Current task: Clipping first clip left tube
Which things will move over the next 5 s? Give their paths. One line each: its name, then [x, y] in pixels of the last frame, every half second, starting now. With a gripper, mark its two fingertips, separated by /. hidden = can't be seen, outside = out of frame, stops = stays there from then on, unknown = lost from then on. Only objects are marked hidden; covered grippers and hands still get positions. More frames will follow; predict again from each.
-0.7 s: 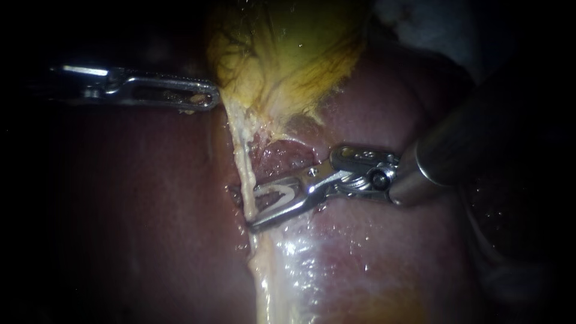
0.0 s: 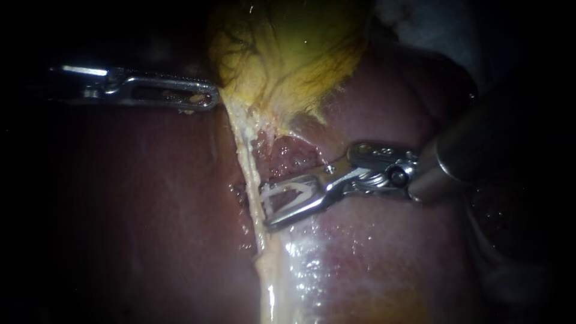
white surgical clip: [287, 198] [307, 193] [315, 193] [305, 201] [296, 206] [290, 205] [278, 206] [264, 214] [262, 237] [260, 247] [255, 250]
right gripper: [262, 188]/[267, 226] [282, 184]/[289, 223] [290, 183]/[300, 224] [278, 190]/[294, 233] [270, 197]/[287, 239] [265, 197]/[280, 236] [252, 197]/[267, 236] [239, 205]/[254, 245] [235, 227]/[253, 270] [230, 237]/[253, 283] [224, 246]/[239, 276]

